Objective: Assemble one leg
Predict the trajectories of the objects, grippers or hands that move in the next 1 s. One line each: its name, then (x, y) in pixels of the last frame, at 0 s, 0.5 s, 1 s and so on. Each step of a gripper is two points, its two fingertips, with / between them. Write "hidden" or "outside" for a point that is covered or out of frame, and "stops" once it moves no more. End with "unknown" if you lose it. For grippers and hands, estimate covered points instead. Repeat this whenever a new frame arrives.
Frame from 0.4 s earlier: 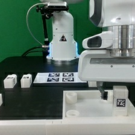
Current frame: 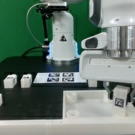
white table leg with tags: (121, 101) (117, 100) (119, 100)
robot gripper: (111, 99)/(129, 101) (113, 100)/(122, 105) (120, 100)/(119, 105)

